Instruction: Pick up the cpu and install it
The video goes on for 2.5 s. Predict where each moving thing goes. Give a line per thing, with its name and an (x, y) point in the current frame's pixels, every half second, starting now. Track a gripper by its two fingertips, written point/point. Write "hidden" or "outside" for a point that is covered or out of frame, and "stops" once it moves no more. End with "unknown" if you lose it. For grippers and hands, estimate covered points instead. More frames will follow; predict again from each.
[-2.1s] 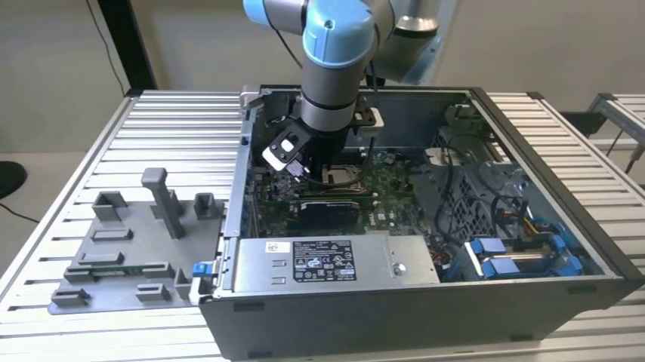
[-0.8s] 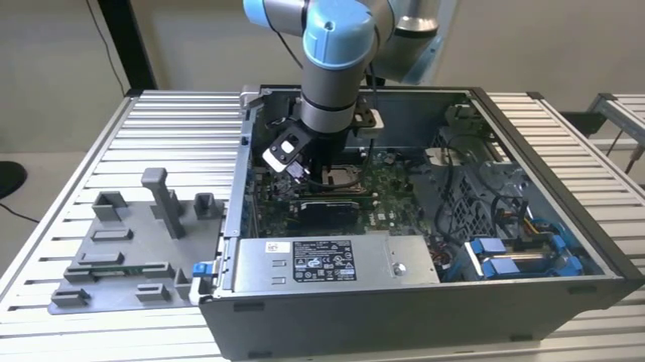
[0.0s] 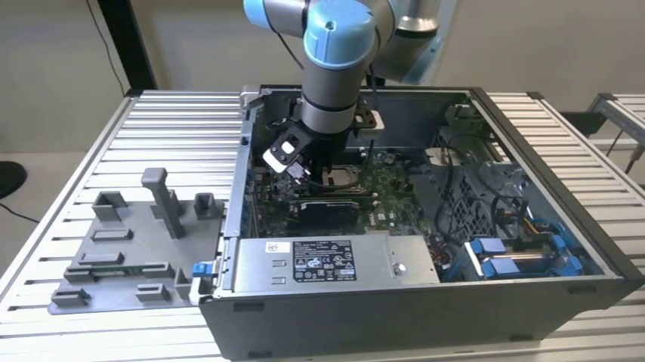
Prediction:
gripper: (313, 192)/(313, 192) (312, 191)/(312, 191) (312, 184)/(312, 184) (312, 174)/(312, 174) (314, 167)/(314, 167) (317, 165)/(317, 165)

